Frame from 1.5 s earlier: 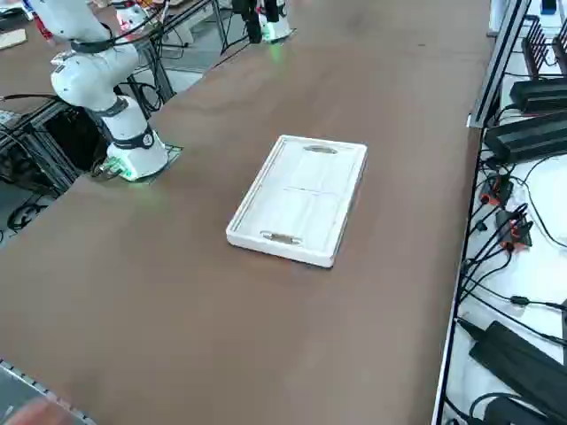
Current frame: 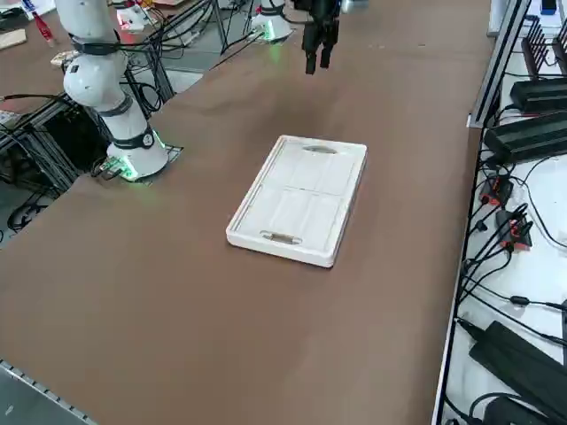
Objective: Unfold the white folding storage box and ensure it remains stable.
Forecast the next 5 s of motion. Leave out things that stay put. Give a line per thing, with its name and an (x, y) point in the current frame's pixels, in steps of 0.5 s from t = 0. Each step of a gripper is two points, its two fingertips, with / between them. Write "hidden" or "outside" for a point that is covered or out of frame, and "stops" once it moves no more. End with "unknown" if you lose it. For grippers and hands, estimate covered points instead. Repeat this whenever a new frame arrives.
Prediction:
white folding storage box: (299, 200) (299, 200) (299, 200) (299, 200) (299, 200) (299, 200) (299, 199) (298, 197) (298, 195) (298, 193) (297, 189)
gripper: (310, 74)/(324, 69) (310, 114)/(320, 115) (318, 139)/(325, 141) (319, 142)/(325, 146) (316, 143)/(319, 147) (316, 144)/(319, 147) (318, 145)/(319, 146) (319, 140)/(321, 142) (318, 133)/(321, 136) (317, 125)/(320, 130) (316, 118)/(319, 123)

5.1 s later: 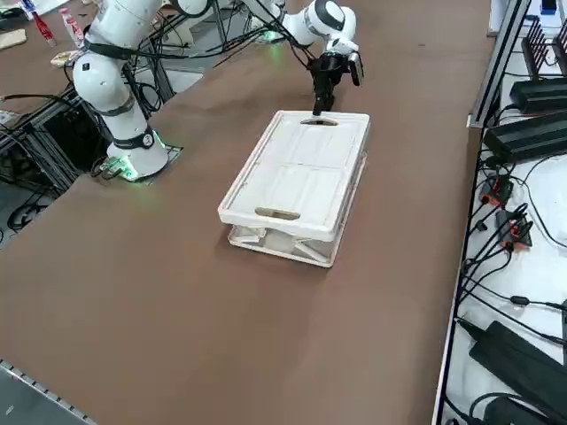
white folding storage box: (297, 188) (298, 186) (299, 185) (299, 182) (299, 179) (299, 177) (297, 176) stops
gripper: (316, 116)/(319, 122) (319, 112)/(321, 117) (321, 110)/(323, 115) (324, 105)/(326, 111) (325, 100)/(327, 107) (324, 96)/(325, 103) (323, 95)/(323, 102) (319, 93)/(319, 100) (317, 91)/(317, 98) stops

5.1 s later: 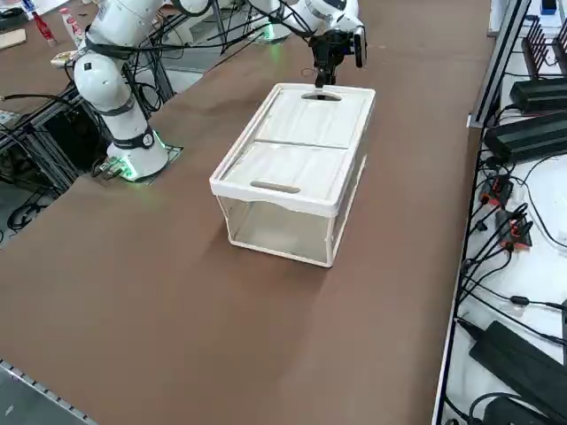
gripper: (319, 88)/(320, 96) (319, 88)/(320, 96) (320, 79)/(323, 92) (320, 66)/(324, 84) (321, 59)/(323, 75) (326, 63)/(326, 65) (318, 95)/(318, 95) (314, 129)/(314, 128) (308, 139)/(308, 138) (309, 132)/(309, 131) (316, 124)/(316, 124)

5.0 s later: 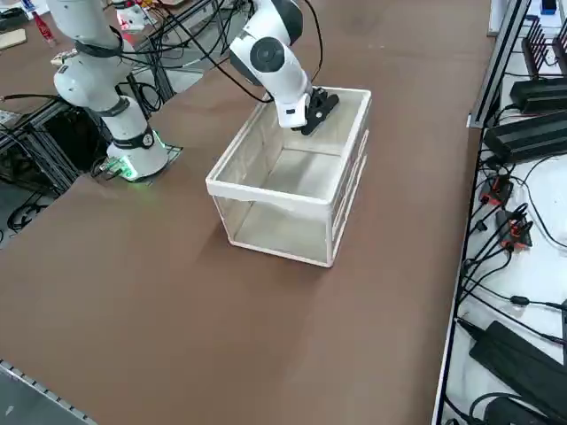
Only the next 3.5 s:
gripper: (316, 124)/(316, 124) (314, 126)/(315, 125) (282, 172)/(282, 172) (255, 209)/(255, 208) (253, 215)/(253, 215) (266, 168)/(267, 167) (264, 113)/(282, 97) (258, 66)/(281, 45)

